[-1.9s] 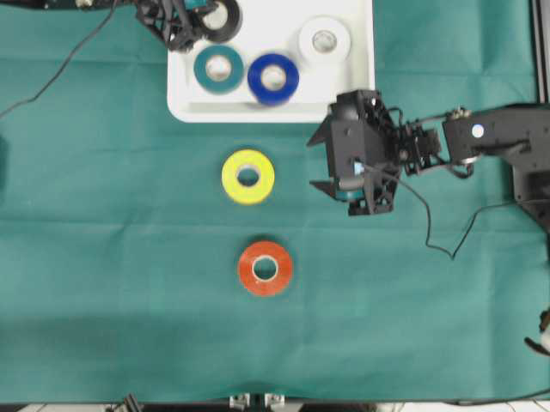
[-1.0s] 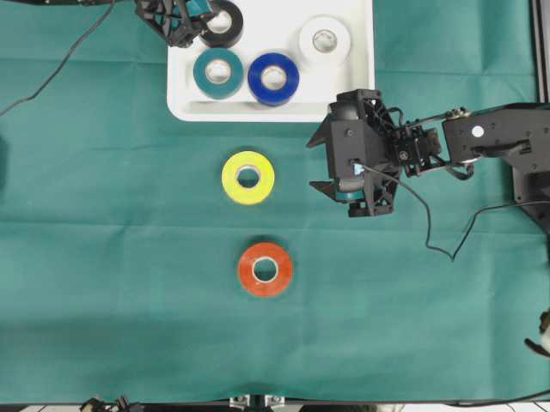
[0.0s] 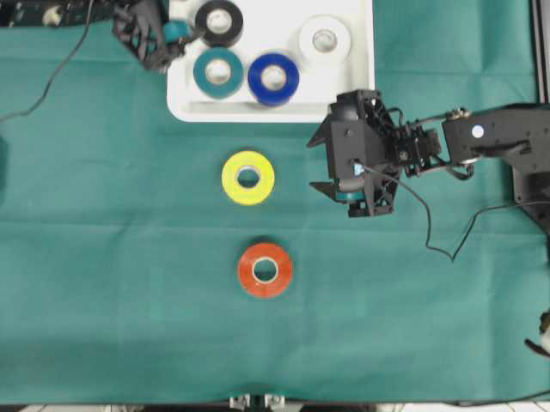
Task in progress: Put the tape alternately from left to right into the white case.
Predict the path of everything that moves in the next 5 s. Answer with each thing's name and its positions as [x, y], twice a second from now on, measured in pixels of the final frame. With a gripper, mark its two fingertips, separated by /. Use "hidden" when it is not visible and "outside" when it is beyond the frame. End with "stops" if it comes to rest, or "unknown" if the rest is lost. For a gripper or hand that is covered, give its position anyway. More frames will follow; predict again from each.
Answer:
yellow tape roll: [248, 177] [248, 177] [248, 177] [248, 177] [248, 177] [248, 177] [248, 177] [248, 177] [248, 176] [249, 170] [253, 158]
robot's left gripper: outside/[209, 41] [180, 41]/[194, 100] [184, 95]/[186, 157] [179, 106]/[178, 167] stops
robot's right gripper: [312, 188]/[312, 141] [312, 188]/[312, 141] [312, 188]/[312, 141] [305, 192]/[304, 146] [279, 213]/[276, 167] [257, 216]/[256, 171] [252, 222]/[252, 178] [251, 215]/[253, 172] [249, 200]/[249, 182] [245, 198]/[246, 181] [250, 186]/[251, 168]

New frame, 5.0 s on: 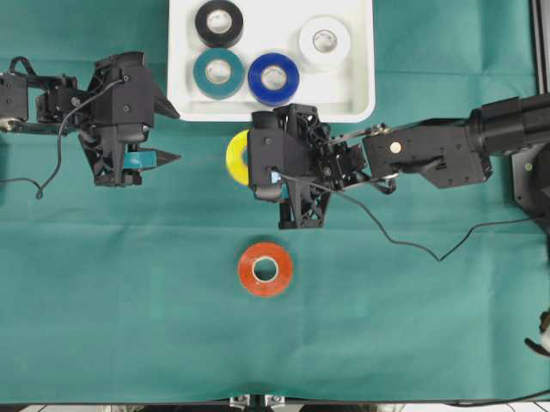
yellow tape roll: [253, 158] [269, 149] [295, 119] [322, 84] [329, 69] [329, 71] [327, 80] stops
robot's right gripper: [250, 186]/[251, 168] [261, 178]/[263, 161] [288, 150]/[291, 133] [313, 104]/[319, 89] [323, 88]/[329, 72] [320, 90]/[326, 74] [314, 104]/[332, 60] [314, 104]/[332, 60] [318, 119]/[334, 73] [328, 156]/[337, 109] [328, 158]/[338, 111]

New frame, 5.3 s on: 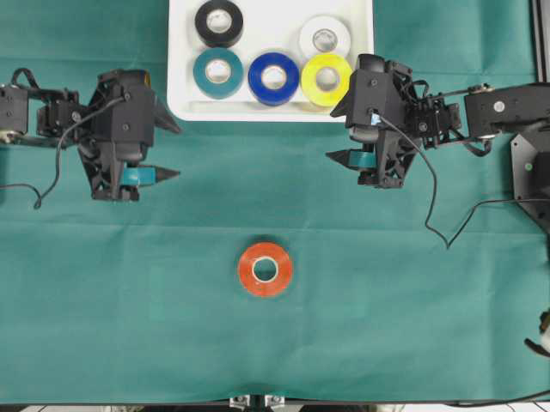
red tape roll: [265, 270] [265, 270] [265, 270] [265, 270] [265, 270] [265, 270] [265, 270] [262, 270] [256, 268] [252, 265] [248, 258]
robot's left gripper: [181, 122]/[177, 183] [200, 163]/[192, 224] [231, 211]/[220, 272] [257, 229]/[251, 290] [260, 232]/[263, 290] [263, 224]/[269, 279] [259, 227]/[264, 274] [263, 250]/[263, 254] [262, 250]/[263, 254] [249, 246]/[250, 250] [251, 239]/[251, 243]

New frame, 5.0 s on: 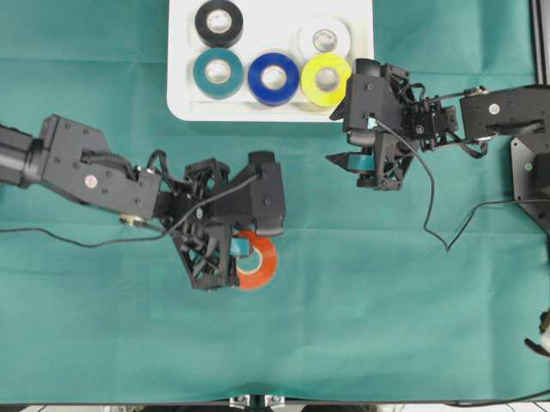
red tape roll: [248, 260] [249, 206] [254, 127] [255, 59] [256, 27] [269, 20] [291, 15] stops
robot's left gripper: [251, 240]/[251, 244] [252, 190]/[252, 194] [254, 100]/[254, 105] [252, 33]/[253, 37] outside/[257, 3] outside/[264, 2] outside/[267, 30] outside/[258, 38] [235, 41]/[239, 93] [231, 100]/[226, 152] [226, 138]/[218, 188]

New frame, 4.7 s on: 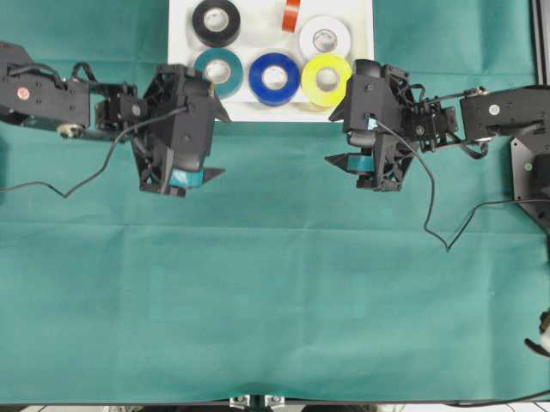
robot's left gripper: [231, 120]/[222, 172] [222, 140]/[214, 191] [222, 141]/[215, 191] [221, 142]/[214, 192] [210, 140]/[202, 191] [187, 137]/[180, 189] [175, 134]/[168, 187] [157, 132]/[151, 186] [145, 129]/[138, 184] [130, 127]/[124, 182] [104, 121]/[99, 178]
robot's right gripper: [327, 162]/[336, 115] [325, 164]/[333, 117] [326, 165]/[334, 118] [324, 166]/[332, 119] [335, 165]/[342, 117] [348, 168]/[352, 119] [357, 169]/[361, 119] [366, 168]/[369, 117] [374, 171]/[376, 119] [388, 170]/[389, 117] [408, 168]/[408, 115]

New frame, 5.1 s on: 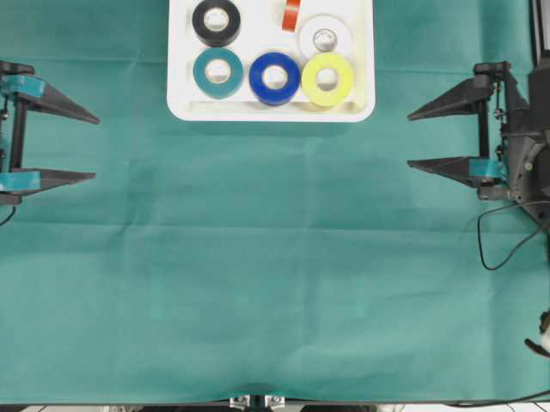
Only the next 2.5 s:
robot's left gripper: [98, 120]/[92, 177] [78, 115]/[73, 173] [73, 115]/[68, 172] stops
robot's right gripper: [415, 168]/[415, 115] [433, 168]/[431, 114] [434, 169]/[432, 115] [439, 169]/[437, 115] stops

